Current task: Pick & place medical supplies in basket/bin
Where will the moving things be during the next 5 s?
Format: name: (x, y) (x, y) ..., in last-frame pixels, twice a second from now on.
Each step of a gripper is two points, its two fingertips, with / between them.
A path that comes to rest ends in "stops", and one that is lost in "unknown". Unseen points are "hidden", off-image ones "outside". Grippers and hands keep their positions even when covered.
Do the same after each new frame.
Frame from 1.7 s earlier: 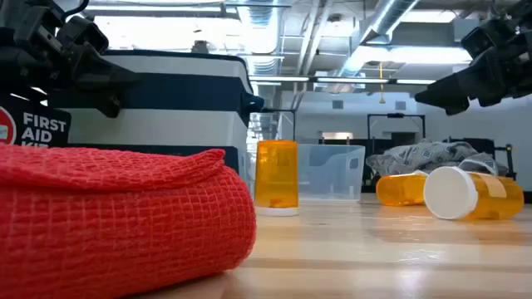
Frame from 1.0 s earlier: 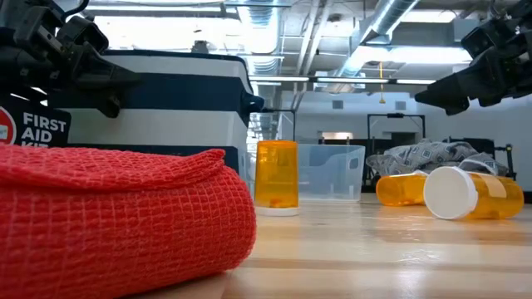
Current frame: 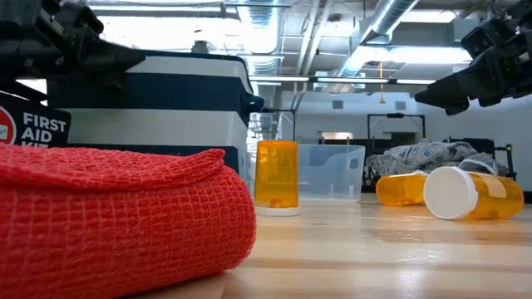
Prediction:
robot's left gripper: (146, 56)/(146, 56) (143, 20)/(143, 20) outside (146, 8)/(145, 6) outside outside outside outside outside outside outside
robot's right gripper: (427, 92)/(415, 100) (427, 92)/(415, 100) (426, 91)/(415, 99) (426, 90)/(414, 97) (417, 47)/(409, 65) (420, 21)/(411, 48) outside/(421, 9) outside outside outside (498, 37)/(495, 58)

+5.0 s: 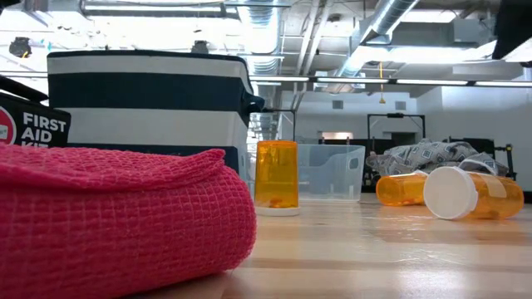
grey patterned cloth: (436, 168) (436, 168) (435, 168) (435, 168) (435, 152) (408, 71) hidden hidden (197, 5) (194, 40) (194, 60)
robot's right gripper: (498, 37)/(495, 58) (433, 99)/(458, 99) (410, 140)/(440, 133) (414, 164)/(437, 158) (425, 138)/(426, 138) (415, 53)/(415, 53) outside outside outside (211, 30)/(211, 30) (211, 30)/(215, 38)

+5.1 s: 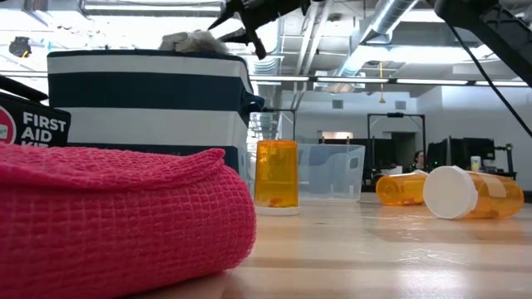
robot's right gripper: (210, 27)/(217, 39) outside/(246, 18) (342, 23)/(337, 31) (328, 72)/(327, 78) (313, 124)/(315, 126) (310, 108)/(324, 113) (305, 129)/(320, 132) (299, 128)/(314, 130) (300, 138)/(314, 139) (302, 139)/(316, 139) (304, 151)/(318, 150)

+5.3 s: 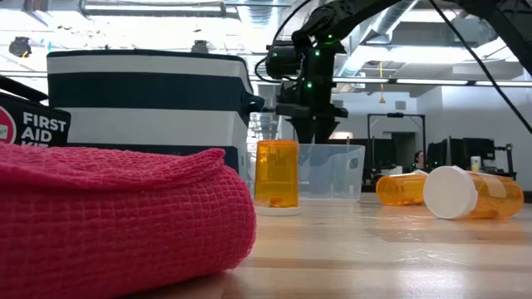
purple bandage roll: (319, 172) (320, 150) (326, 125) (336, 121) (332, 144) (331, 155) (336, 159) (337, 163) stops
robot's right gripper: (307, 152)/(318, 149) (315, 139)/(316, 139) (325, 77)/(325, 77) (334, 104)/(334, 104) (333, 122)/(334, 122) (325, 130)/(326, 130) (335, 136)/(335, 137) (335, 140)/(336, 140) (330, 129)/(339, 134) (330, 124)/(342, 131) (333, 117)/(345, 124)

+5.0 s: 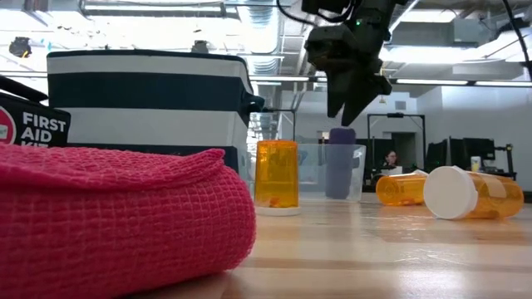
robot's right gripper: (332, 115)/(344, 123) (331, 106)/(344, 115) (317, 8)/(327, 34) outside outside outside outside outside outside outside outside

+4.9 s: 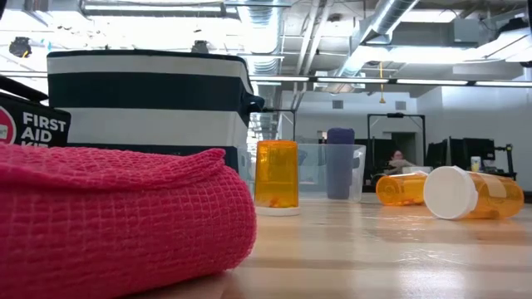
green bandage roll: hidden hidden hidden hidden hidden hidden hidden hidden (227, 138) (247, 61) (263, 53)
robot's left gripper: outside outside (179, 8)/outside (202, 81)/(207, 107) (210, 142)/(220, 171) (219, 165)/(230, 187) (221, 174)/(229, 188) (220, 180)/(223, 187) (220, 113)/(220, 113) outside (257, 24)/(257, 23)

